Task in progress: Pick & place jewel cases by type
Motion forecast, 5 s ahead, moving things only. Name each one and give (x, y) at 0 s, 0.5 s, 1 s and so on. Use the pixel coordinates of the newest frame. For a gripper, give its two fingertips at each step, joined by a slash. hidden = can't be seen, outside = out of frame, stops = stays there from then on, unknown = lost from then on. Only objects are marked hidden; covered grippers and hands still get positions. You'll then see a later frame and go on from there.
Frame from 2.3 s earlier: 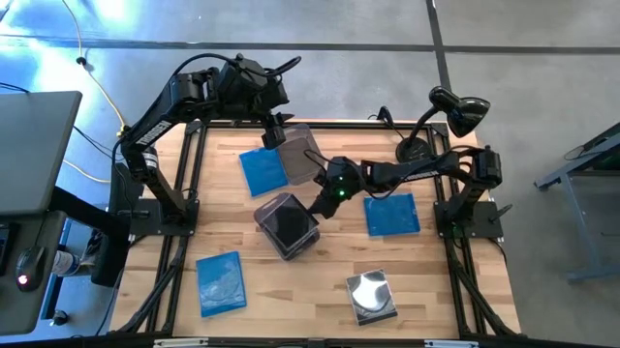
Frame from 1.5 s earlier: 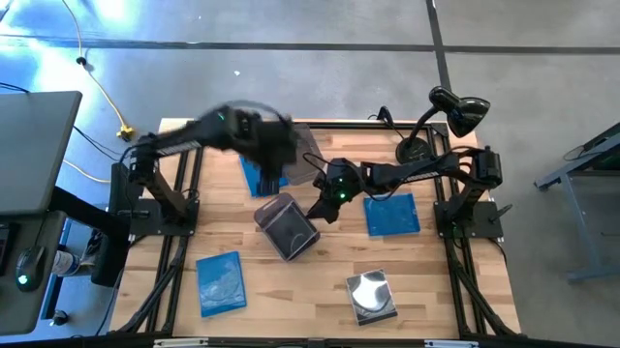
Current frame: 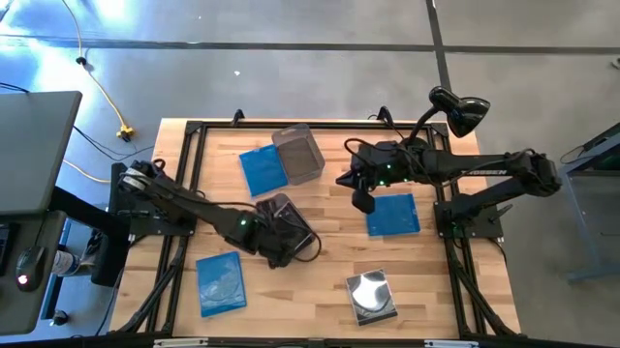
clear jewel case with black tray: (371, 296) (371, 296) (371, 296) (371, 295) (370, 294) (361, 274) (348, 250) stops
translucent grey bin holding dark cases: (287, 226) (285, 227) (283, 227) (283, 227) (283, 227) (282, 227) (281, 227) (279, 228) (276, 229) stops
robot's left gripper: (287, 229)/(287, 229) (261, 197)/(261, 197) (288, 215)/(288, 215) (310, 224)/(310, 224) (319, 238)/(319, 238) (346, 242)/(345, 250) (349, 242)/(352, 252) (338, 256)/(341, 266) (315, 252)/(315, 265) (339, 261)/(339, 275) (332, 251)/(332, 264)
robot's right gripper: (335, 183)/(336, 182) (360, 205)/(360, 205) (371, 266)/(371, 265) (383, 331)/(383, 331) (381, 323)/(381, 323) (378, 300)/(378, 299) (379, 284)/(379, 284) (379, 277)/(379, 277) (379, 273)/(379, 273) (368, 241)/(368, 241) (356, 223)/(356, 223)

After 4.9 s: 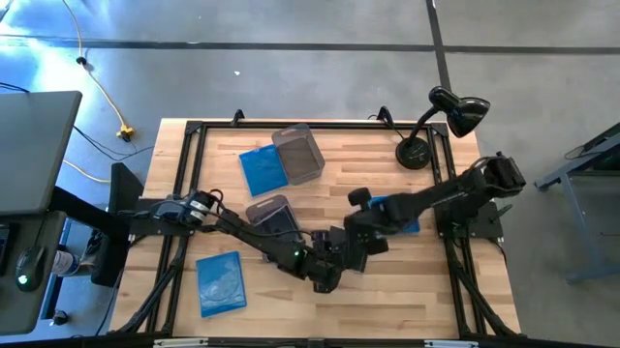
clear jewel case with black tray: (347, 249) (338, 247) (337, 248) (337, 249) (333, 249) (329, 248) (329, 248) (333, 247) (338, 247) (336, 250) (334, 251)
robot's left gripper: (335, 253)/(336, 266) (323, 236)/(324, 248) (322, 247)/(324, 257) (326, 246)/(327, 260) (317, 253)/(320, 267) (318, 278)/(327, 290) (319, 270)/(330, 278) (319, 262)/(331, 269) (328, 264)/(340, 270) (322, 279)/(334, 285) (317, 282)/(329, 288)
robot's right gripper: (355, 221)/(355, 221) (356, 224)/(356, 224) (357, 222)/(357, 222) (357, 236)/(357, 236) (357, 228)/(356, 226) (352, 236)/(345, 226) (359, 234)/(352, 225) (362, 232)/(354, 223) (360, 237)/(353, 227) (367, 259)/(359, 252) (364, 246)/(358, 237)

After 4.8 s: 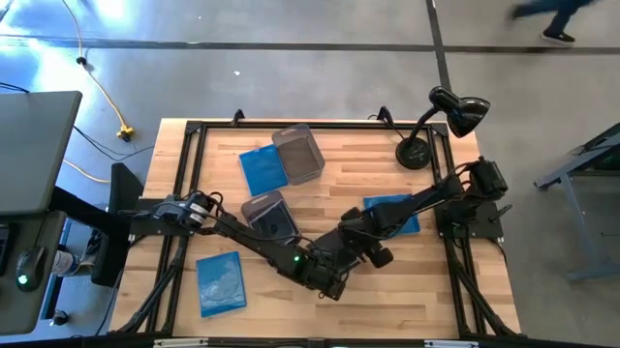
robot's left gripper: (317, 283)/(329, 290) (320, 278)/(333, 281) (325, 268)/(337, 269) (330, 265)/(343, 269) (326, 263)/(339, 268) (336, 260)/(349, 266) (342, 252)/(355, 260) (332, 252)/(346, 258) (329, 254)/(342, 259) (332, 258)/(337, 261) (332, 261)/(335, 263)
robot's right gripper: (361, 251)/(354, 242) (362, 251)/(355, 242) (355, 259)/(348, 249) (354, 257)/(348, 247) (355, 259)/(348, 249) (358, 259)/(352, 249) (354, 266)/(345, 254) (353, 271)/(343, 258) (353, 274)/(343, 262) (353, 273)/(343, 261) (361, 273)/(351, 260)

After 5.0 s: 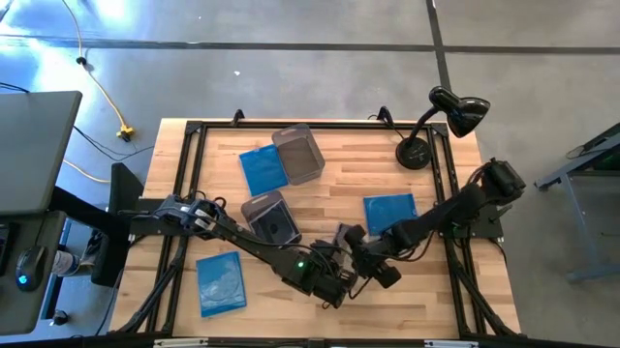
clear jewel case with black tray: (339, 246) (326, 231) (313, 216) (276, 220) (274, 225) (272, 225) stops
blue plastic case: (221, 283) (221, 283) (221, 283) (221, 283) (221, 283) (221, 283) (221, 283) (221, 283) (221, 283) (222, 281) (237, 277)
robot's left gripper: (332, 261)/(335, 263) (331, 257)/(333, 258) (314, 236)/(315, 237) (271, 241)/(273, 241) (260, 240)/(262, 240) (258, 234)/(264, 233) (265, 230)/(277, 230) (292, 208)/(303, 212) (271, 273)/(282, 279) (230, 304)/(242, 304) (251, 288)/(262, 289)
robot's right gripper: (361, 273)/(351, 260) (380, 264)/(370, 248) (401, 249)/(391, 230) (399, 250)/(389, 232) (393, 254)/(383, 237) (398, 260)/(386, 243) (400, 260)/(388, 244) (400, 260)/(388, 244) (383, 280)/(371, 265) (389, 283)/(375, 269) (394, 288)/(380, 274)

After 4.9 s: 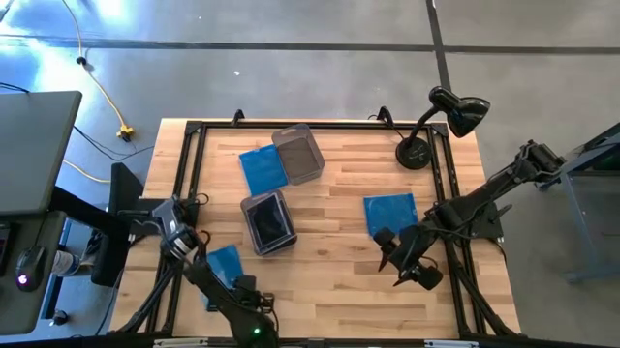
clear jewel case with black tray: (269, 222) (282, 213) stops
blue plastic case: (223, 277) (291, 273) (313, 273) (316, 273) (319, 270) (324, 264) (325, 263) (333, 267) (339, 268) (343, 268) (374, 261)
translucent grey bin holding dark cases: (268, 222) (281, 213) stops
robot's left gripper: (236, 288)/(248, 289) (312, 284)/(322, 290) (333, 282)/(342, 290) (289, 288)/(300, 293) (296, 290)/(306, 293) (305, 278)/(315, 281) (312, 271)/(322, 276) (324, 275)/(334, 280) (331, 271)/(341, 276) (336, 266)/(346, 270) (326, 240)/(336, 244)
robot's right gripper: (394, 288)/(380, 274) (394, 288)/(380, 275) (384, 283)/(373, 268) (362, 274)/(354, 259) (350, 276)/(343, 261) (352, 275)/(345, 260) (352, 273)/(344, 259) (362, 279)/(355, 265) (367, 283)/(360, 268) (366, 284)/(360, 269) (363, 285)/(357, 269)

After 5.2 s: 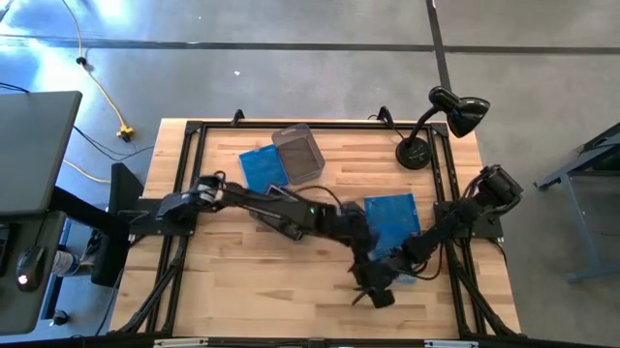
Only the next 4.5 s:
blue plastic case: (391, 256) (393, 258) (393, 258) (393, 258) (393, 258) (388, 259) (385, 254) (380, 215) (318, 136) (304, 141)
robot's left gripper: (363, 234)/(372, 236) (355, 220)/(363, 225) (359, 219)/(365, 226) (368, 234)/(375, 239) (372, 244)/(379, 248) (374, 257)/(381, 261) (380, 260)/(382, 261) (378, 225)/(378, 225) (313, 150)/(313, 150) (303, 143)/(303, 143)
robot's right gripper: (356, 294)/(349, 278) (362, 277)/(356, 262) (402, 269)/(394, 254) (413, 278)/(405, 265) (408, 270)/(403, 258) (402, 266)/(396, 254) (400, 263)/(394, 251) (413, 261)/(410, 246) (415, 257)/(414, 242) (417, 259)/(415, 243)

